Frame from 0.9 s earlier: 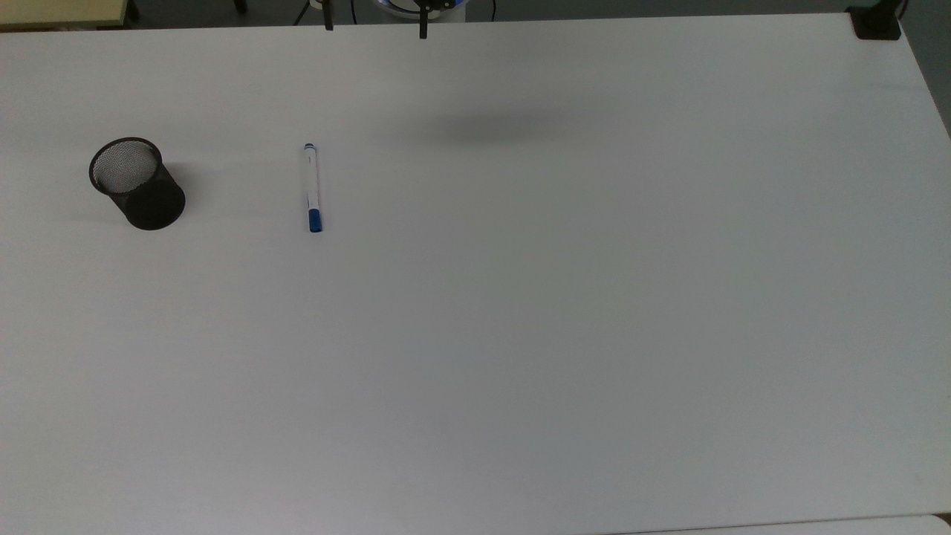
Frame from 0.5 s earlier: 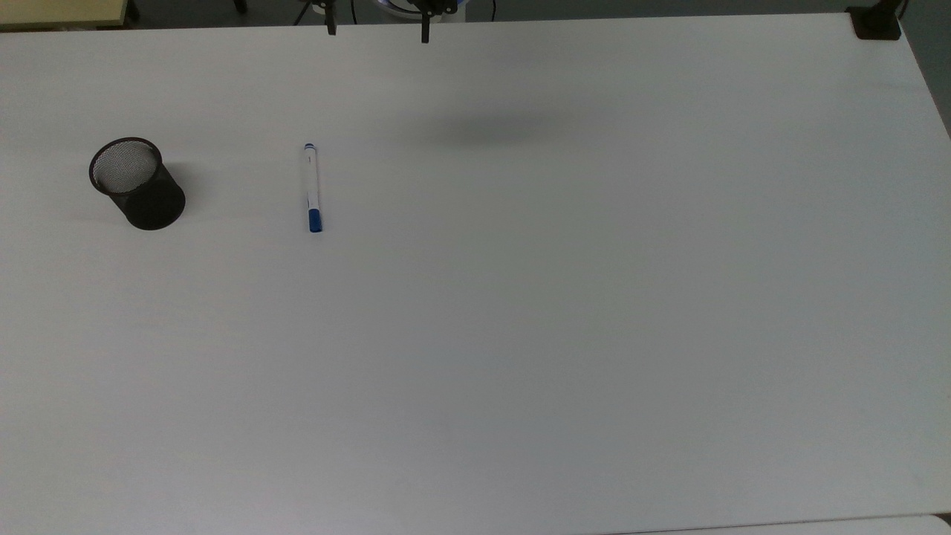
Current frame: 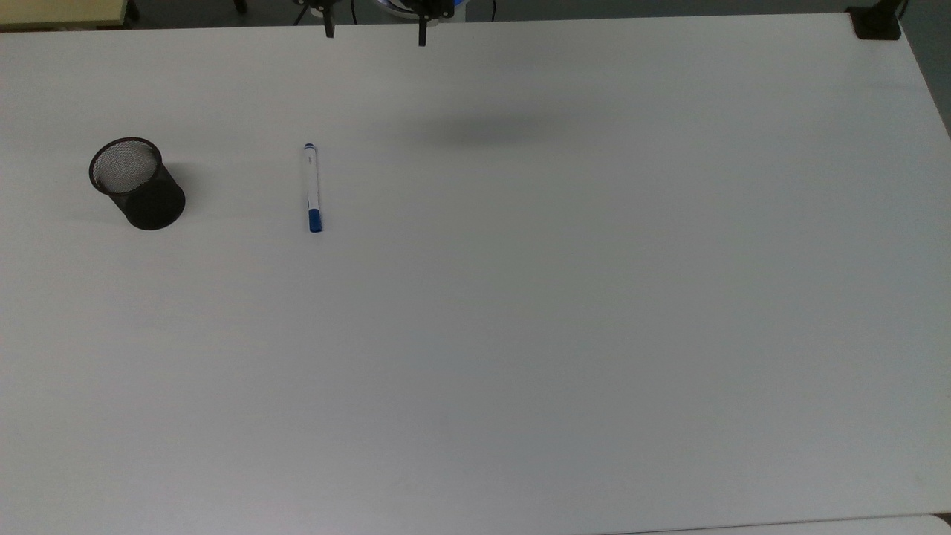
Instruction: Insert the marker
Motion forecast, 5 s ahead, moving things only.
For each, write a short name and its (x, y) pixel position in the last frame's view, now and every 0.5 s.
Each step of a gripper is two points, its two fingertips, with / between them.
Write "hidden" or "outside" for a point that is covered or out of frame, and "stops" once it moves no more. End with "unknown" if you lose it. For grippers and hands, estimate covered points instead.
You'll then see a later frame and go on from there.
white marker with blue cap: (312, 187) (312, 187) (312, 187) (312, 187) (312, 187) (305, 186) (262, 180) (163, 164) (110, 159) (104, 167) (122, 180)
gripper: (331, 32)/(414, 40) (256, 75)/(336, 79) (258, 152)/(326, 148) (288, 199)/(328, 195) (303, 213)/(326, 211) (309, 214)/(320, 213) (260, 212)/(273, 212) (141, 181)/(155, 183) (85, 169)/(99, 170) (82, 182)/(98, 183) (73, 180)/(115, 185)

